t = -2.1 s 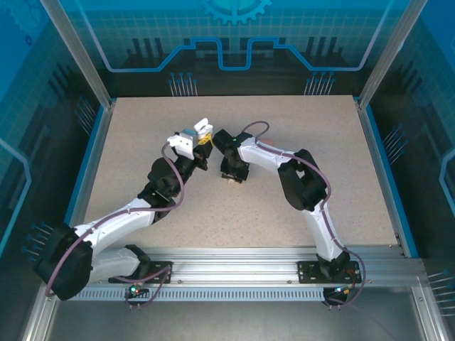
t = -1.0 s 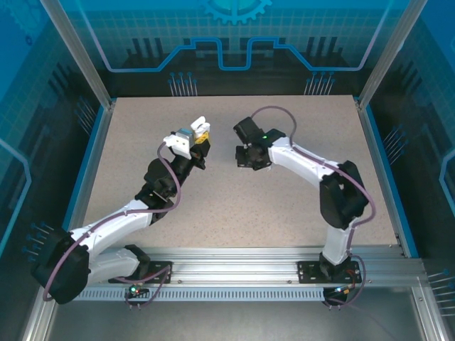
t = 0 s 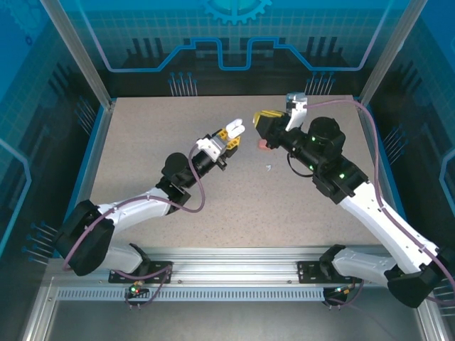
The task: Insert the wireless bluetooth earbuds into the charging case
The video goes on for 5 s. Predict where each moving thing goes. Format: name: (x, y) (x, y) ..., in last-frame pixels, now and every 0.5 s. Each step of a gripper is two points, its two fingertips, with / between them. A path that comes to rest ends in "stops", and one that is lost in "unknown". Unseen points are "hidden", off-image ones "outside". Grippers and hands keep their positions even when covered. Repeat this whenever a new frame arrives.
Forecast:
white charging case: (234, 130) (236, 128) (239, 126) (241, 124) (242, 125) (241, 124) (239, 125) (237, 127) (224, 134) (217, 136) (213, 137)
white earbud: hidden hidden hidden (242, 125) (241, 126) (239, 126) hidden (235, 128) (222, 136) (215, 137) (211, 139)
robot's left gripper: (234, 132)/(238, 136) (242, 128)/(246, 133) (242, 127)/(246, 132) (242, 126)/(246, 131) (242, 127)/(246, 132) (242, 128)/(246, 132) (240, 127)/(244, 131) (238, 130)/(242, 134) (224, 137)/(228, 140) (217, 138)/(221, 142) (214, 141)/(218, 144)
robot's right gripper: (258, 114)/(262, 113) (250, 120)/(253, 118) (246, 122)/(249, 120) (242, 125)/(245, 123) (241, 128)/(245, 126) (237, 127)/(245, 123) (235, 120)/(245, 117) (239, 108)/(254, 105) (276, 112)/(292, 118) (266, 160)/(281, 163) (263, 160)/(276, 161)

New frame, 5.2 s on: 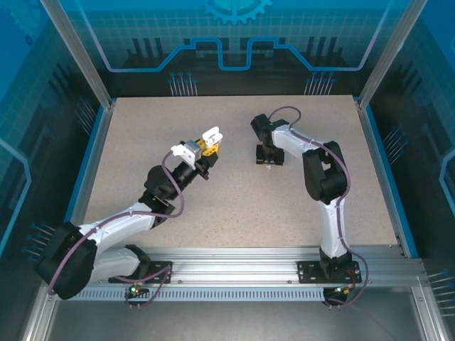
white charging case: (212, 138) (210, 137) (209, 137) (209, 137) (211, 137) (219, 131) (227, 126) stops
white earbud: (210, 140) (208, 140) (207, 139) (207, 139) (209, 139) (217, 134) (225, 129) stops
white earbud: (269, 168) (268, 168) (266, 168) (261, 170) hidden hidden (236, 117) (232, 118) stops
robot's left gripper: (212, 140)/(217, 144) (210, 140)/(215, 143) (210, 140)/(214, 143) (210, 140)/(214, 143) (210, 140)/(214, 143) (220, 134)/(224, 137) (229, 129)/(233, 133) stops
robot's right gripper: (263, 163)/(275, 164) (264, 165)/(273, 166) (264, 166)/(268, 166) (256, 167)/(260, 166) (255, 131)/(261, 130) (248, 108)/(253, 105) (237, 115)/(242, 110) (233, 116)/(238, 111) (239, 116)/(243, 113) (235, 118)/(240, 114) (235, 118)/(240, 114)

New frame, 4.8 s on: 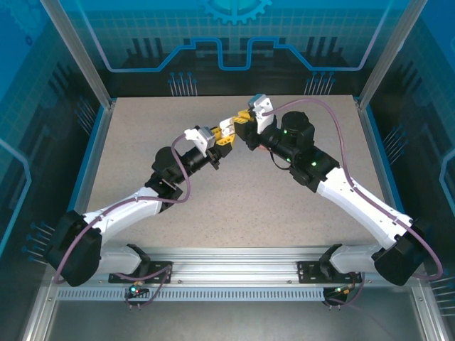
white charging case: (227, 127) (228, 128) (228, 128) (228, 128) (228, 128) (228, 127) (221, 128) (204, 130) (192, 131) (188, 133) (188, 133)
white earbud: (225, 130) (225, 131) (225, 131) (225, 131) (225, 131) (226, 131) (219, 131) (203, 133) (191, 134) (187, 136) (186, 136)
white earbud: (233, 121) (232, 122) (230, 123) (231, 123) (234, 121) (235, 143) (231, 182) (228, 191) (226, 196) (226, 196) hidden
robot's left gripper: (230, 130)/(234, 134) (230, 131)/(234, 135) (229, 131)/(233, 135) (229, 130)/(233, 134) (229, 130)/(233, 134) (229, 130)/(233, 134) (228, 129)/(232, 133) (207, 132)/(211, 135) (191, 135)/(196, 138) stops
robot's right gripper: (235, 118)/(239, 114) (235, 119)/(239, 115) (232, 122)/(236, 118) (231, 123)/(238, 117) (232, 123)/(241, 116) (235, 121)/(245, 113) (253, 112)/(266, 107) (251, 142)/(264, 143) (229, 181)/(250, 177) (223, 192)/(237, 183) (225, 198)/(235, 191)

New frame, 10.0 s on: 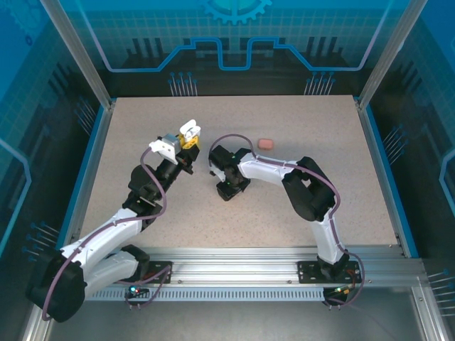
white charging case: (190, 131) (194, 132) (198, 133) (201, 132) (205, 132) (209, 131) stops
white earbud: (188, 134) (192, 135) (196, 135) (199, 135) (203, 134) (206, 133) stops
robot's left gripper: (191, 134)/(196, 136) (191, 134)/(196, 137) (194, 134)/(199, 137) (205, 133)/(209, 136) (209, 133)/(212, 137) (211, 134)/(215, 137) stops
robot's right gripper: (226, 196)/(233, 191) (230, 193)/(234, 190) (240, 152)/(245, 149) (222, 117)/(226, 114) (216, 120)/(218, 116) (220, 124)/(221, 121) (218, 128)/(220, 125) (221, 125)/(222, 122) (216, 125)/(217, 122) (214, 127)/(216, 124) (215, 129)/(217, 126)

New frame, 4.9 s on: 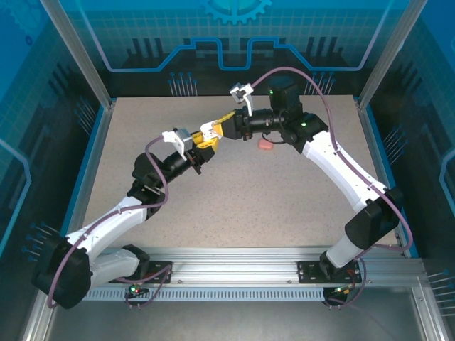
white earbud: (213, 128) (214, 129) (213, 128) (214, 129) (217, 133) stops
robot's right gripper: (215, 128)/(217, 125) (217, 130)/(219, 127) (215, 127)/(219, 123) (210, 125)/(220, 118) (227, 111)/(236, 107) (231, 119)/(231, 119) (223, 127)/(223, 127) (220, 132)/(221, 132) (228, 123)/(230, 123) (223, 142)/(224, 141) (219, 143)/(219, 143)

